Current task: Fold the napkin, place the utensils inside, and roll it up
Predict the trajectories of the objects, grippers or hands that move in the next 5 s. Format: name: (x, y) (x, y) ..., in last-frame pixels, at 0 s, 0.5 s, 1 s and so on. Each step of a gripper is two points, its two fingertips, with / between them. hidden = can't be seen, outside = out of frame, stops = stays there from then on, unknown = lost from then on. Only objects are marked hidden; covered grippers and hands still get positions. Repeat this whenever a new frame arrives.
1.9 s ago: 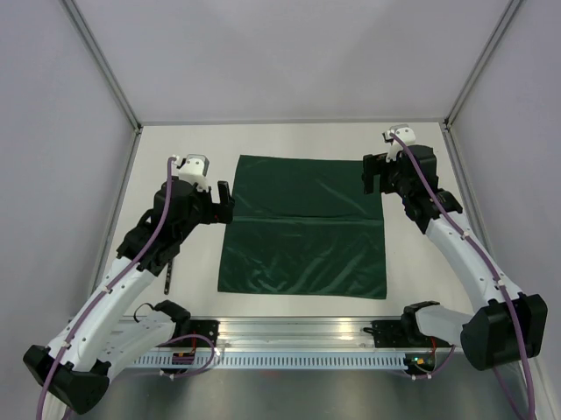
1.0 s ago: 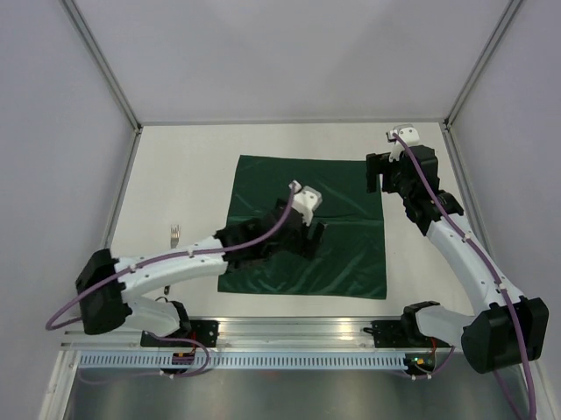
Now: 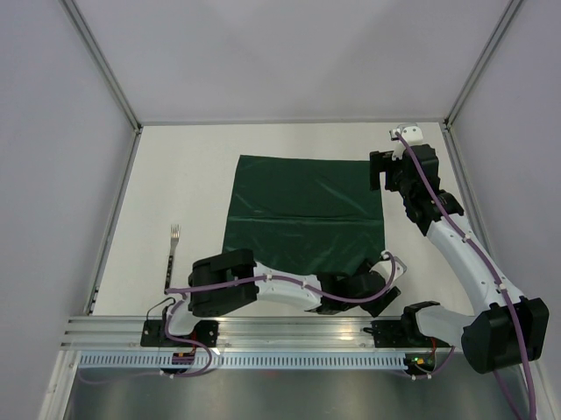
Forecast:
robot's left gripper: (372, 283)/(387, 300) (374, 286)/(387, 300) (380, 291)/(380, 291) (377, 287)/(377, 287) (372, 279)/(372, 279) (374, 285)/(384, 299) (383, 286)/(393, 303) (387, 291)/(389, 295) (385, 293)/(385, 293) (379, 263)/(379, 263) (330, 212)/(330, 212)

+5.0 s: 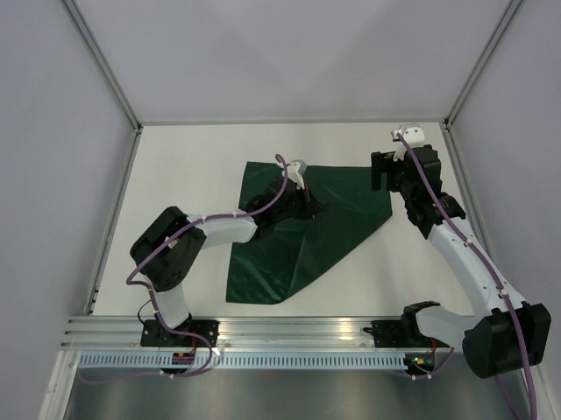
dark green napkin: (298, 224) (290, 219) (285, 215) (284, 213) stops
robot's left gripper: (323, 206)/(323, 206) (291, 182)/(291, 182) (275, 171)/(275, 171) (264, 167)/(264, 167) (261, 160)/(261, 160) (259, 163)/(259, 163) (258, 160)/(258, 160) (257, 163)/(257, 163) (235, 166)/(250, 157) (188, 189)/(207, 177) (160, 248)/(178, 230)
robot's right gripper: (375, 171)/(407, 166) (376, 171)/(408, 165) (376, 172)/(408, 167) (376, 172)/(408, 167) (376, 173)/(408, 167) (376, 173)/(408, 167) (376, 173)/(408, 167) (376, 173)/(408, 167) (375, 173)/(407, 167) (368, 176)/(399, 169) (363, 180)/(392, 172)

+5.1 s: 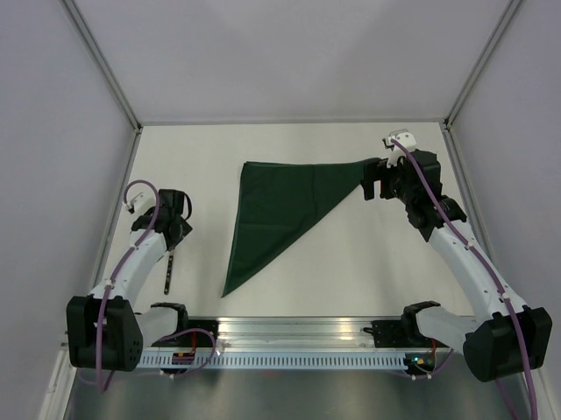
fork with dark handle: (171, 259) (171, 259) (171, 259) (172, 259) (179, 256) (186, 245) (187, 244) (187, 245) (190, 209) (263, 192) (298, 207)
robot's left gripper: (158, 252)/(177, 234) (163, 262)/(178, 248) (161, 264)/(176, 250) (167, 258)/(178, 248) (174, 249)/(180, 244) (180, 238)/(184, 234) (181, 247)/(188, 241) (186, 247)/(187, 246) (189, 213)/(189, 213) (268, 190)/(268, 190) (306, 213)/(306, 213)

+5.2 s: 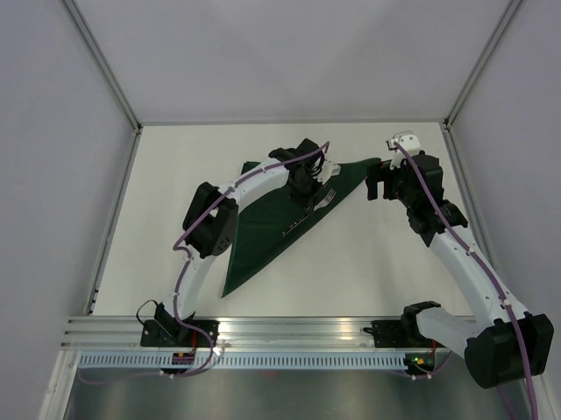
robot's left gripper: (310, 214)/(310, 214) (310, 217)/(310, 217) (310, 218)/(312, 220) (307, 215)/(317, 222) (308, 198)/(321, 206) (239, 144)/(261, 148) (190, 156)/(217, 157) (185, 163)/(212, 164) (184, 169)/(210, 170) (187, 174)/(213, 174) (192, 173)/(217, 174)
robot's right gripper: (368, 179)/(398, 172) (367, 180)/(397, 173) (367, 181)/(397, 173) (367, 181)/(397, 173) (364, 182)/(394, 174) (296, 234)/(313, 213) (258, 297)/(261, 270) (234, 309)/(234, 283) (227, 301)/(226, 282) (229, 288)/(229, 282) (230, 278)/(230, 275)

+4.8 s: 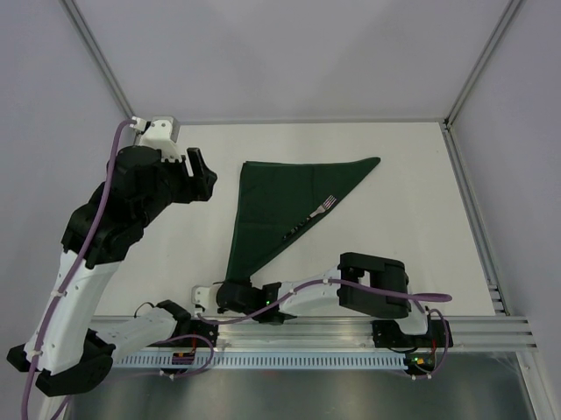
dark green napkin: (283, 210) (285, 207) (289, 201) (294, 197) stops
robot's left gripper: (189, 174)/(215, 175) (197, 171)/(223, 172) (212, 168)/(236, 169) (226, 170)/(249, 172) (233, 171)/(255, 173) (237, 174)/(258, 176) (239, 174)/(261, 177) (241, 175)/(263, 178) stops
robot's right gripper: (230, 282)/(230, 278) (236, 256)/(236, 255) (273, 216)/(273, 216) (307, 205)/(307, 205) (320, 204)/(320, 204) (323, 202)/(323, 202) (324, 202)/(328, 200) (329, 180)/(345, 172) (372, 163)/(387, 166) (370, 163)/(382, 169) (369, 161)/(377, 166)

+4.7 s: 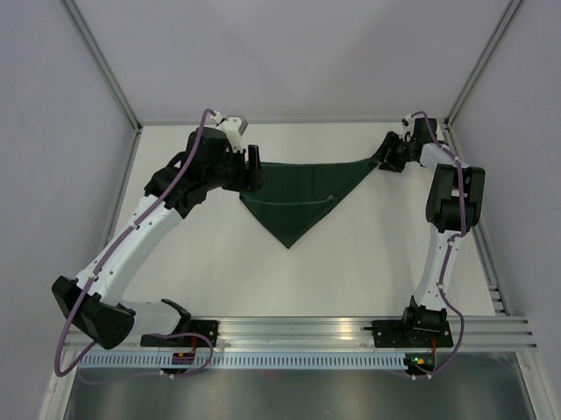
dark green napkin: (297, 194) (297, 194) (297, 194) (294, 194) (289, 197) (286, 199) stops
robot's left gripper: (245, 175)/(266, 178) (245, 176)/(266, 178) (246, 177)/(267, 180) (247, 179)/(268, 182) (247, 177)/(268, 180) (244, 175)/(265, 177) (244, 175)/(265, 177) (244, 176)/(265, 179) (244, 176)/(265, 178) (238, 176)/(258, 175) (232, 193)/(234, 192)
robot's right gripper: (369, 162)/(380, 167) (371, 163)/(374, 165) (372, 165)/(372, 166) (358, 158)/(358, 158) (311, 184)/(312, 183) (293, 212)/(293, 211) (291, 225)/(291, 224) (287, 234)/(290, 227) (288, 245)/(290, 238) (288, 242)/(290, 235) (313, 183)/(321, 175)

